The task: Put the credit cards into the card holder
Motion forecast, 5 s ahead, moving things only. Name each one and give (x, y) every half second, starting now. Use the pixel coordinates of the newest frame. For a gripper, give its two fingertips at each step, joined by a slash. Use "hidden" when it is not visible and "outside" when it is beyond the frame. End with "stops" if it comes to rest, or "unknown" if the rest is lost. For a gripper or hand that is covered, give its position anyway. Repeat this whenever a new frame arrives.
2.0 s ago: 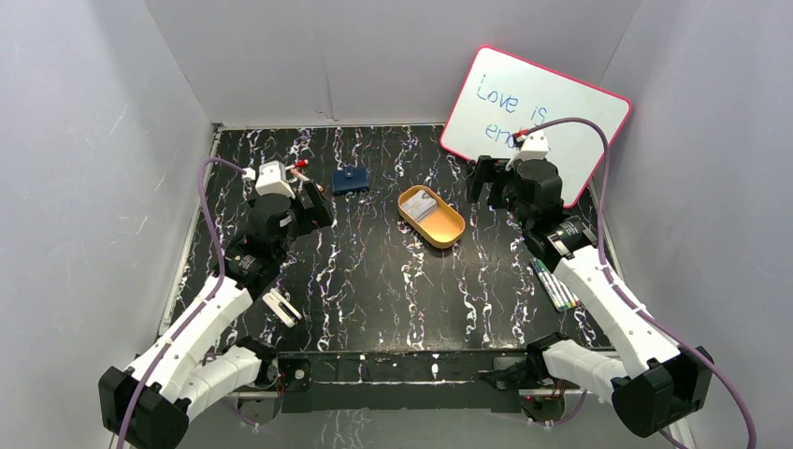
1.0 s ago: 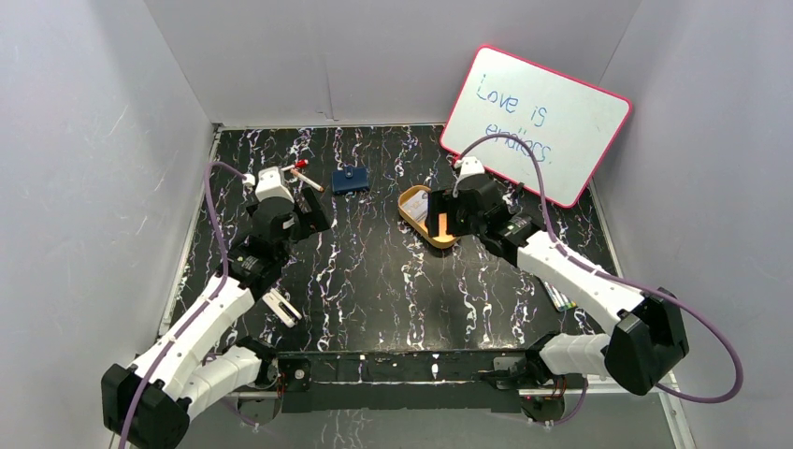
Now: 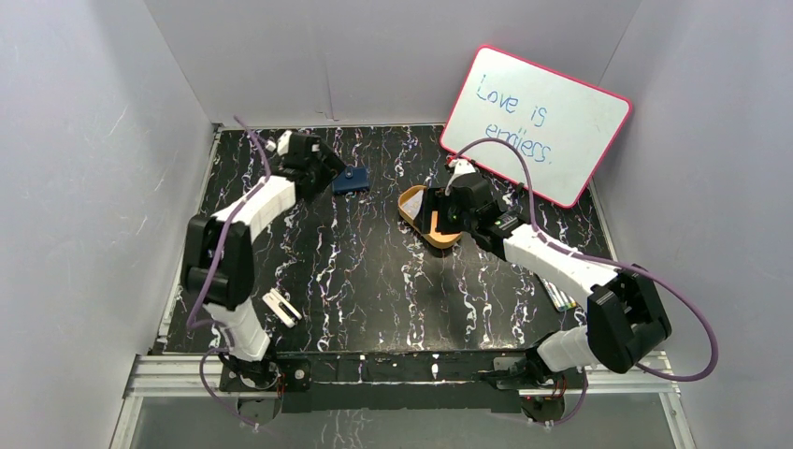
blue card holder: (351, 181) (351, 181) (351, 181) (351, 181) (351, 182) (357, 204) (363, 247) (368, 277) stops
robot's left gripper: (319, 190)/(342, 167) (316, 179)/(336, 162) (327, 174)/(343, 163) (330, 179)/(342, 170) (335, 180)/(343, 174) (338, 201)/(344, 198) (344, 239)/(352, 236) (324, 247)/(355, 235) (324, 284)/(350, 266) (338, 289)/(363, 275) (350, 292)/(371, 281)
robot's right gripper: (415, 221)/(440, 219) (376, 177)/(397, 178) (361, 166)/(374, 170) (365, 175)/(377, 179) (365, 180)/(369, 182) (371, 205)/(371, 205) (374, 261)/(375, 261) (375, 275)/(392, 272) (384, 263)/(399, 260) (392, 279)/(405, 277) (394, 280)/(409, 277)

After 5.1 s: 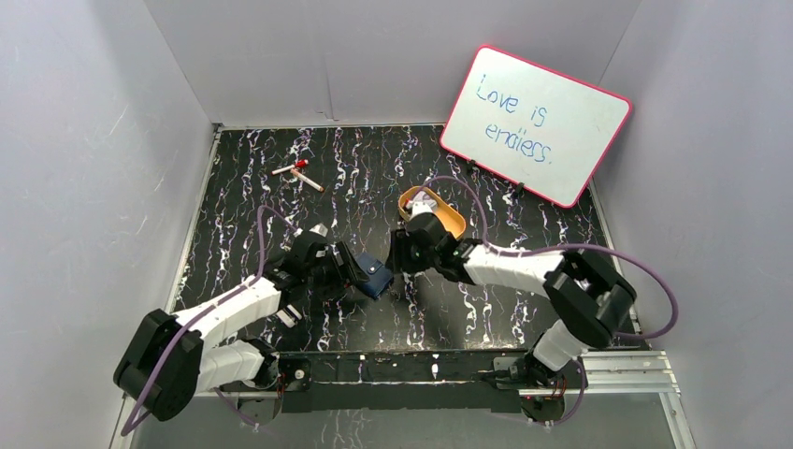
blue card holder: (372, 277) (373, 278) (375, 286) (378, 294) (379, 295) (380, 295) (381, 295) (384, 294) (403, 289) (418, 293) (420, 296)
robot's left gripper: (346, 290)/(368, 278) (348, 289)/(363, 282) (357, 283)/(365, 280) (364, 281)/(369, 279) (367, 290)/(369, 289) (367, 289)/(369, 289) (368, 289)/(369, 288) (371, 288)/(372, 286) (350, 274)/(372, 265) (351, 292)/(371, 282) (359, 286)/(377, 277)
robot's right gripper: (386, 265)/(401, 263) (384, 273)/(393, 271) (396, 289)/(407, 287) (378, 287)/(388, 284) (377, 290)/(388, 286) (383, 288)/(388, 286) (387, 285)/(387, 285) (401, 284)/(401, 284) (393, 274)/(393, 274) (411, 285)/(411, 285) (401, 282)/(401, 282)

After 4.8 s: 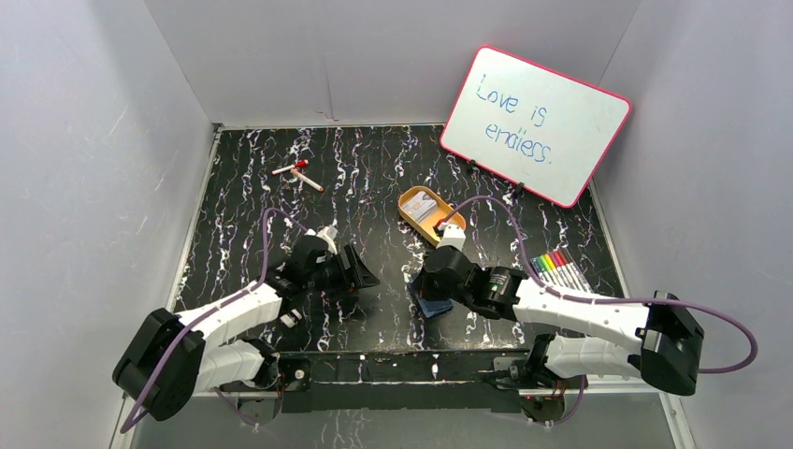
blue card holder: (431, 295) (400, 298) (404, 298) (408, 298) (408, 299) (408, 301) (408, 301) (408, 300) (404, 297) (400, 294) (420, 293)
robot's left gripper: (359, 290)/(378, 281) (360, 283)/(376, 275) (374, 289)/(381, 285) (395, 294)/(399, 292) (401, 292)/(403, 292) (401, 292)/(402, 292) (400, 293)/(401, 293) (397, 294)/(398, 293) (396, 293)/(398, 293) (358, 270)/(378, 265) (363, 292)/(383, 286)
robot's right gripper: (413, 284)/(413, 284) (396, 278)/(396, 278) (425, 282)/(425, 282) (436, 287)/(436, 287) (410, 297)/(435, 292) (392, 313)/(421, 301) (398, 305)/(420, 297) (418, 295)/(418, 295) (422, 288)/(422, 288) (408, 291)/(408, 291) (432, 301)/(432, 301)

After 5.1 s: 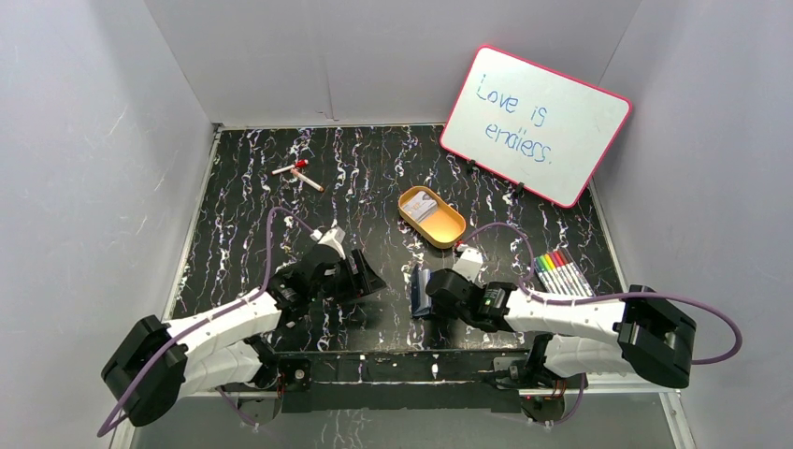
robot's left gripper: (365, 289)/(384, 283) (378, 278)/(397, 274) (399, 267)/(416, 264) (412, 282)/(424, 280) (402, 291)/(409, 289) (404, 289)/(410, 288) (411, 288)/(413, 288) (410, 291)/(415, 291) (405, 293)/(414, 293) (409, 292)/(410, 292) (402, 279)/(403, 279)
robot's right gripper: (434, 301)/(434, 301) (430, 298)/(430, 298) (430, 298)/(430, 298) (430, 298)/(430, 298) (430, 297)/(430, 297) (433, 300)/(433, 300) (434, 300)/(434, 300) (434, 300)/(434, 300) (435, 301)/(435, 301) (435, 301)/(435, 301) (409, 289)/(424, 287)

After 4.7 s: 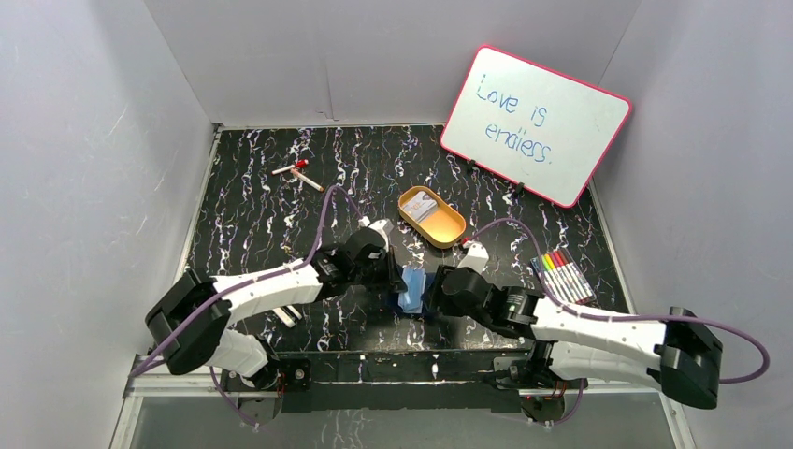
robot's left gripper: (405, 287)/(407, 287) (399, 283)/(401, 283) (394, 292)/(396, 291) (394, 291)/(396, 291) (389, 290)/(397, 287) (389, 290)/(394, 289) (383, 292)/(398, 289) (389, 291)/(392, 290) stops
robot's right gripper: (423, 296)/(440, 298) (397, 290)/(410, 288) (393, 296)/(402, 296) (392, 300)/(397, 300) (396, 301)/(396, 301) (400, 302)/(400, 302) (401, 302)/(401, 302) (401, 302)/(401, 302) (407, 302)/(407, 302) (417, 302)/(417, 302) (408, 296)/(420, 295)

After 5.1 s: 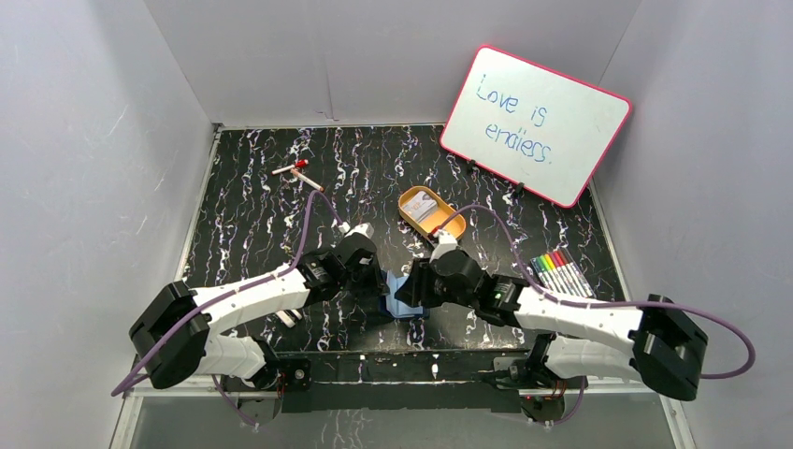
robot's left gripper: (387, 290)/(389, 290) (390, 291)/(392, 290) (388, 291)/(390, 290) (376, 300)/(378, 300) (376, 300)/(378, 300) (374, 304)/(375, 304) (360, 296)/(381, 293) (390, 283)/(397, 282) (388, 303)/(389, 303) (387, 302)/(389, 302) (381, 300)/(383, 299)
robot's right gripper: (396, 294)/(408, 292) (391, 298)/(401, 297) (414, 298)/(414, 298) (429, 302)/(437, 301) (392, 287)/(396, 287) (414, 299)/(418, 299) (410, 297)/(414, 297) (410, 296)/(414, 296) (412, 297)/(417, 297) (423, 291)/(431, 290) (435, 211)/(447, 218)

